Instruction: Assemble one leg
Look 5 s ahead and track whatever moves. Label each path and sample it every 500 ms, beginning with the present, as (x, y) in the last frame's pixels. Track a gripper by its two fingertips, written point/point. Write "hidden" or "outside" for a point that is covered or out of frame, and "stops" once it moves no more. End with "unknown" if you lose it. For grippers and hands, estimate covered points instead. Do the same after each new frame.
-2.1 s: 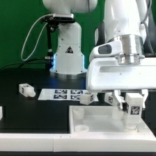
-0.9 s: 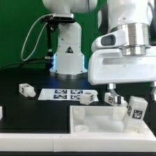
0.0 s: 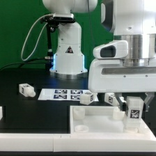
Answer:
gripper: (127, 111)/(140, 111) (127, 111)/(140, 112) (130, 110)/(137, 114) (127, 109)/(140, 114) (120, 106)/(148, 109) (125, 106)/(150, 107) (128, 106)/(141, 108) (126, 106)/(131, 109) (122, 106)/(142, 109) (117, 108)/(147, 109) (121, 109)/(140, 110)

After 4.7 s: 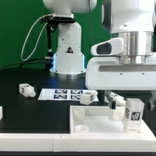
white table leg with marker tags: (134, 115) (130, 115) (131, 116) (132, 116) (132, 116) (132, 116) (132, 116) (132, 116) (131, 116) (132, 117) (133, 117)
gripper: (116, 109)/(146, 109) (124, 109)/(138, 110) (128, 109)/(137, 112) (134, 110)/(137, 114) (125, 106)/(150, 111) (119, 108)/(149, 111) (127, 109)/(140, 111) (129, 109)/(138, 112) (132, 109)/(135, 112) (119, 107)/(140, 112) (120, 109)/(150, 111)

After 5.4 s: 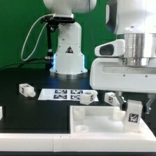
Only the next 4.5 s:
white table leg with marker tags: (133, 117) (133, 117) (134, 117) (132, 117) (132, 117) (132, 117) (132, 117) (132, 117) (131, 117) (130, 117)
gripper: (124, 110)/(145, 112) (129, 109)/(139, 113) (135, 110)/(137, 114) (125, 107)/(144, 115) (119, 109)/(147, 113) (124, 112)/(143, 113) (123, 112)/(134, 114) (127, 110)/(129, 114) (128, 110)/(127, 114) (128, 110)/(126, 114)

